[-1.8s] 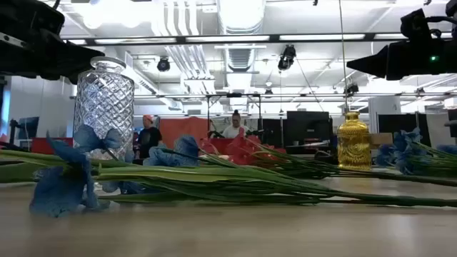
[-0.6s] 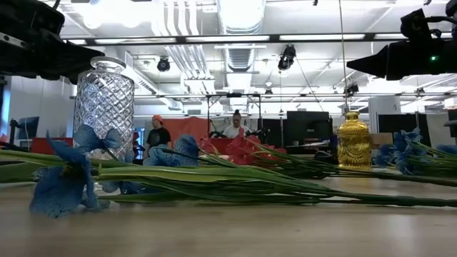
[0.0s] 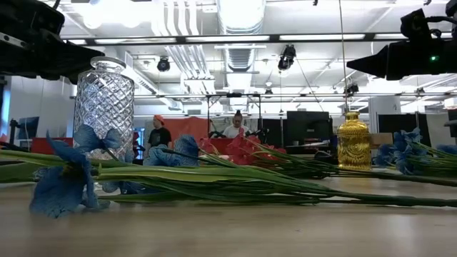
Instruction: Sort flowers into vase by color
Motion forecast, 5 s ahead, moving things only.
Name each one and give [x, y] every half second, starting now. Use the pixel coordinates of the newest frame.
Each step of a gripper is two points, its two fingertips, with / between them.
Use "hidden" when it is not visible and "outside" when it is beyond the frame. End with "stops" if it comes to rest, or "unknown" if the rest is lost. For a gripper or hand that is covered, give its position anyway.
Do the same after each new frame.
red flower bunch: [303, 164] [303, 164] [303, 164] [303, 164] [303, 164] [303, 164] [303, 164] [303, 164] [301, 164] [298, 115] [295, 54]
robot's left gripper: [100, 58]/[100, 58] outside outside outside [137, 65]/[137, 65] [142, 59]/[142, 59] [147, 55]/[147, 55] [146, 55]/[146, 55] [147, 57]/[147, 57] [150, 60]/[150, 60] [155, 53]/[155, 53]
robot's right gripper: [347, 68]/[351, 66] [347, 68]/[351, 67] [350, 48]/[347, 69] outside outside/[345, 29] [343, 75]/[352, 95] [325, 109]/[337, 122] [298, 158]/[314, 159] [291, 174]/[300, 173] [277, 139]/[278, 139] [262, 39]/[262, 39]

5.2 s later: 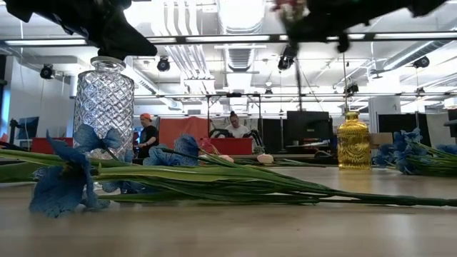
red flower bunch: [294, 30] [337, 24] [348, 27] [347, 35] [346, 46] [344, 58] [342, 70] [342, 70] [343, 70] [340, 70] [336, 71]
robot's left gripper: [155, 53]/[155, 53] [157, 55]/[157, 55] [157, 55]/[157, 55] [157, 55]/[157, 55] [157, 56]/[157, 56] [157, 59]/[157, 59] [160, 98]/[160, 98] [151, 141]/[151, 141] [160, 157]/[159, 157] [170, 166]/[169, 168] [169, 173]/[169, 174]
robot's right gripper: [291, 32]/[291, 32] [339, 26]/[340, 27] [349, 30]/[350, 31] [344, 36]/[348, 36] [338, 36]/[353, 38] [342, 27]/[361, 30] [344, 6]/[359, 19] outside/[360, 13] outside/[354, 21] outside/[353, 28] outside/[353, 28]

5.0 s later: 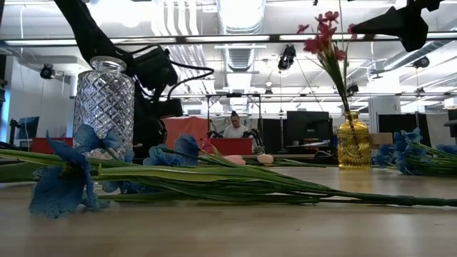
pink tulip: [180, 161] [170, 85] [155, 42] [138, 23] [123, 8] [117, 10] [123, 15] [130, 19] stops
robot's left gripper: [169, 173]/[169, 174] [174, 114]/[174, 114] outside outside outside outside outside [130, 21]/outside [142, 66]/[135, 48] stops
robot's right gripper: outside/[353, 28] outside/[353, 28] [349, 7]/[351, 34] [349, 8]/[351, 35] [349, 7]/[351, 34] [349, 6]/[351, 34] [351, 2]/[352, 33] [368, 25]/[372, 58] [413, 73]/[430, 99] outside outside

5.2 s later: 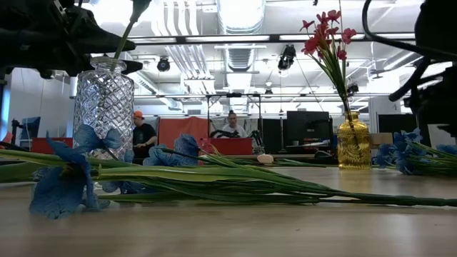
blue flower bunch: [436, 160] [423, 145] [382, 84] [352, 23] [363, 23] [362, 25] [358, 28] [354, 40] [352, 54] [354, 73] [358, 78]
robot's right gripper: outside outside [387, 88]/[388, 89] [349, 34]/[349, 34] [357, 39]/[358, 39] [358, 37]/[358, 37] [355, 42]/[356, 42] [349, 49]/[350, 49] [341, 52]/[351, 53] [329, 59]/[347, 61] [337, 67]/[354, 74]

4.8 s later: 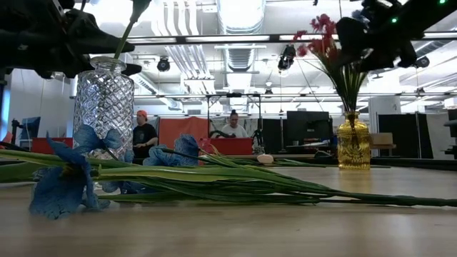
peach tulip: [18, 172] [18, 172] [18, 172] [18, 172] [18, 172] [18, 172] [18, 167] [61, 87] [66, 25] [88, 4] [112, 7]
robot's left gripper: [139, 67]/[133, 50] [139, 67]/[133, 50] [139, 68]/[133, 49] [92, 89]/[89, 76] [3, 125]/outside outside outside [52, 103]/[52, 103] outside outside outside
robot's right gripper: [333, 65]/[351, 69] [337, 63]/[353, 72] [348, 55]/[363, 66] [360, 33]/[372, 50] [364, 32]/[376, 51] [365, 38]/[377, 56] [367, 36]/[379, 54] [367, 36]/[377, 54] [361, 37]/[371, 54] stops

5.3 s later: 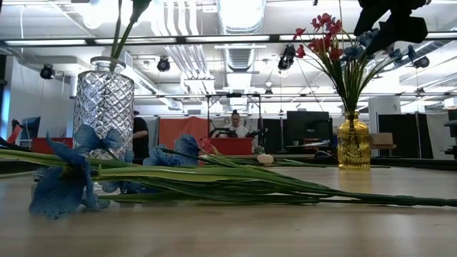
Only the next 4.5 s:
peach tulip: [119, 11] [115, 11] [119, 15] [124, 20] [133, 21] [141, 21] stops
blue flower bunch: [204, 181] [204, 181] [204, 181] [204, 181] [204, 181] [204, 181] [204, 181] [222, 177] [274, 91] [297, 17]
robot's left gripper: outside outside outside outside outside outside [103, 2]/outside [104, 2]/outside [104, 4]/outside [115, 29]/[107, 13]
robot's right gripper: [355, 36]/[365, 52] [355, 35]/[365, 52] [356, 35]/[365, 52] [369, 46]/[374, 64] [346, 51]/[340, 77] [313, 134]/[306, 149] [284, 203]/[282, 192] [290, 187]/[290, 187] [359, 115]/[358, 115] [312, 16]/[313, 17]

